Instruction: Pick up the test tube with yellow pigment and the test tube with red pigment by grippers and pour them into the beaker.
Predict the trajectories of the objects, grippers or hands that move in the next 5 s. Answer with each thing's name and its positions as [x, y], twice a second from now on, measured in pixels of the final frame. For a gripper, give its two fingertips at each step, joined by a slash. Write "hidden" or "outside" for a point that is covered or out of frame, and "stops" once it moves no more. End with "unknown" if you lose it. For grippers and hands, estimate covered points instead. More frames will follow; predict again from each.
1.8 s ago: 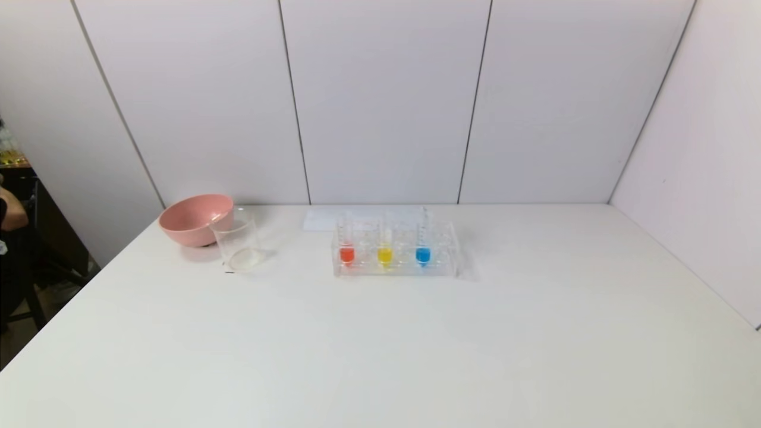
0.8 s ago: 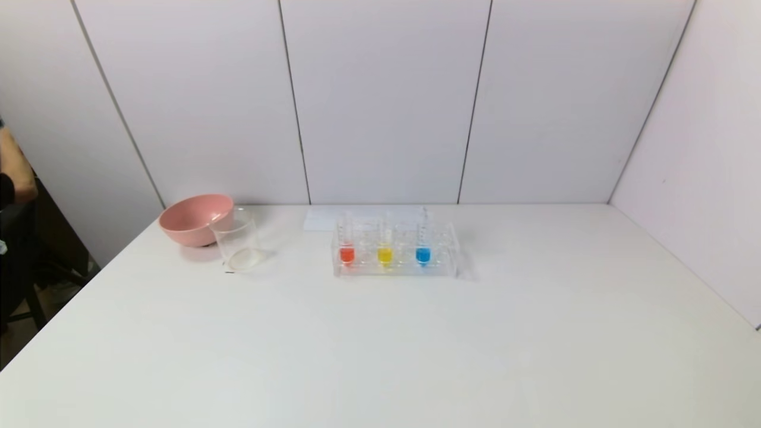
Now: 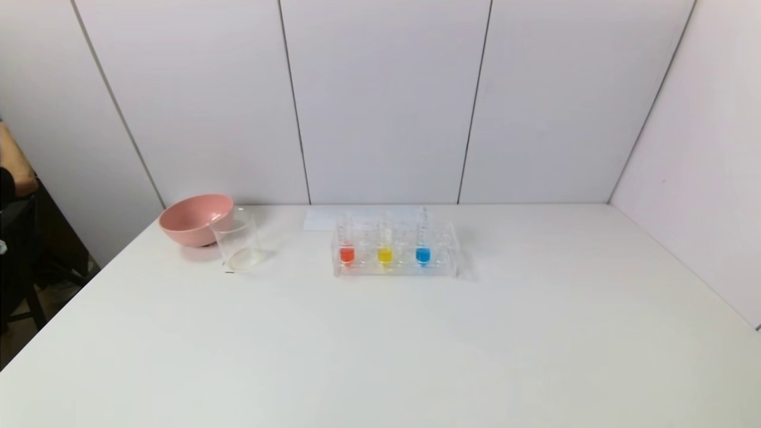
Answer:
robot's left gripper: outside outside/[3, 411] outside outside/[62, 191] [72, 163]/[149, 170] [151, 163]/[215, 172] [212, 173]/[267, 181] [261, 191]/[311, 200] [287, 199]/[337, 207] [305, 213]/[354, 222] [313, 217]/[360, 227]

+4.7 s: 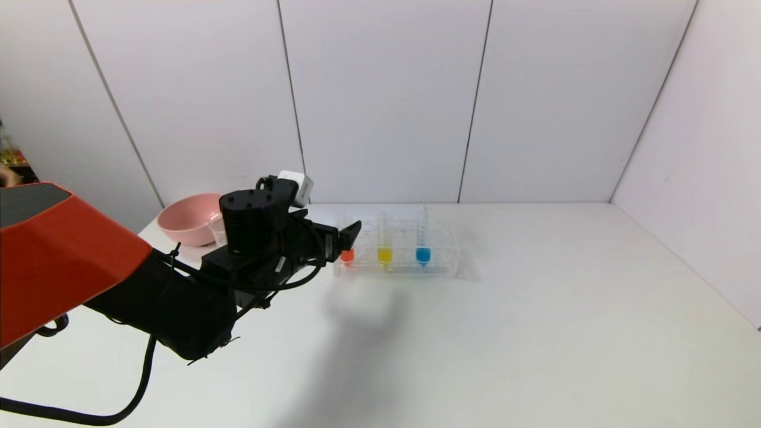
test tube with red pigment: [346, 240] [346, 240] [346, 240] [346, 240] [346, 240] [346, 240] [346, 240] [345, 235] [344, 226] [342, 218] [340, 211]
robot's left gripper: [309, 215]/[356, 225] [310, 216]/[357, 224] [313, 222]/[359, 230] [318, 225]/[364, 234] [322, 228]/[362, 236] [338, 232]/[349, 234] [338, 232]/[349, 234] [338, 226]/[349, 228] [338, 219]/[348, 221] [338, 211]/[349, 213] [337, 205]/[348, 207]

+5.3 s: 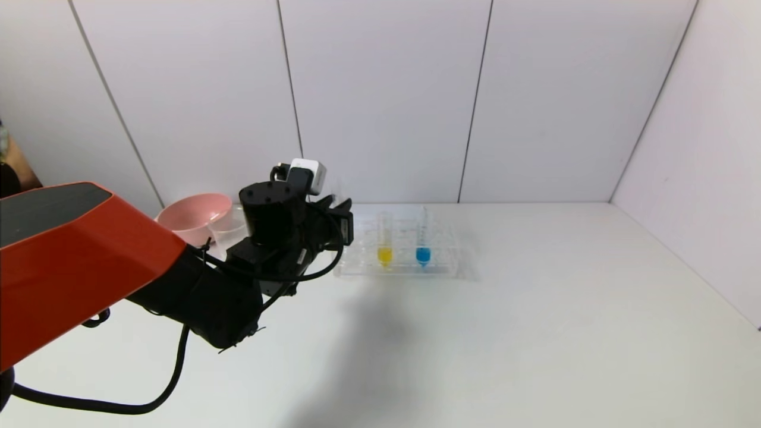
test tube with red pigment: [339, 207] [312, 195] [285, 182] [247, 169] [210, 167] [181, 168] [156, 174] [155, 185] [159, 197] [164, 204] [170, 207]
robot's left gripper: [336, 201]/[347, 203] [306, 187]/[318, 189] [279, 177]/[292, 179] [239, 163]/[252, 164] [201, 162]/[215, 163] [170, 163]/[184, 163] [144, 168]/[158, 169] [136, 180]/[149, 180] [143, 193]/[156, 193] [154, 200]/[166, 200] [163, 200]/[175, 201]

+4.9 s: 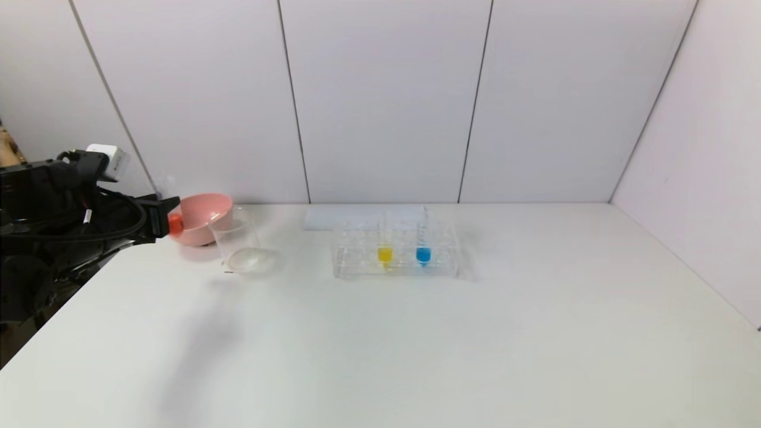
test tube with red pigment: [170, 206] [171, 212] [172, 218] [172, 223] [170, 227] [174, 229] [173, 224] [172, 228] [172, 228] [170, 224] [170, 222]
robot's left gripper: [161, 200]/[173, 201] [167, 208]/[178, 211] [166, 213]/[177, 217] [166, 215]/[176, 220] [167, 218]/[176, 224] [172, 218]/[181, 225] stops

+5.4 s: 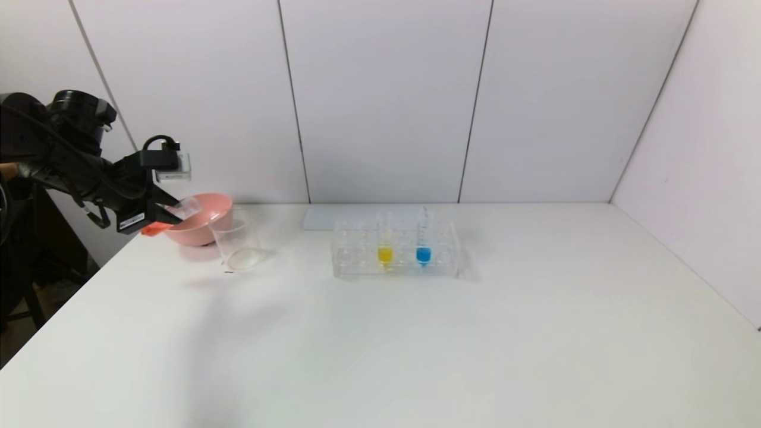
test tube with red pigment: [170, 218] [173, 218] [176, 215] [177, 215] [181, 214] [185, 212] [188, 210] [190, 209] stops
robot's left gripper: [176, 208]/[178, 218] [179, 209]/[180, 220] [182, 208]/[182, 218] [182, 208]/[182, 219] [186, 207]/[185, 218] [190, 205]/[189, 216] stops

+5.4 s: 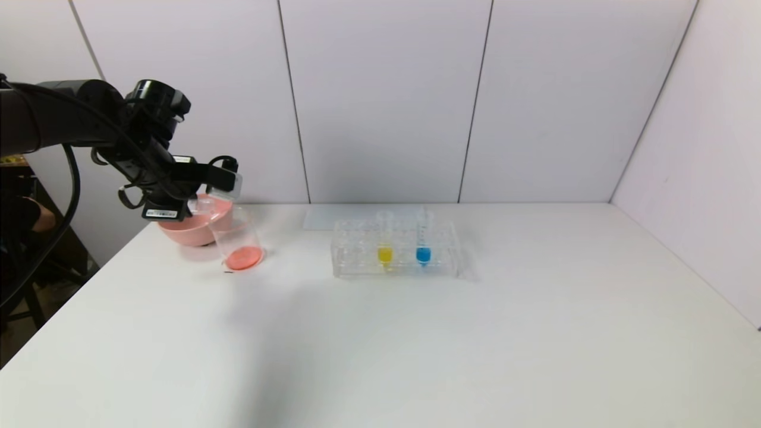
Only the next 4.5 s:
test tube with red pigment: [194, 206] [193, 205] [195, 203] [195, 201] [197, 201] [193, 200] [178, 196] [165, 186] [162, 167] [164, 159]
robot's left gripper: [191, 201]/[189, 212] [189, 200]/[186, 211] [190, 197]/[187, 208] [190, 194]/[185, 204] [192, 193]/[187, 204] [192, 193]/[188, 203] [182, 187]/[181, 198] [175, 176]/[178, 186] [162, 154]/[169, 161] [158, 142]/[168, 145]

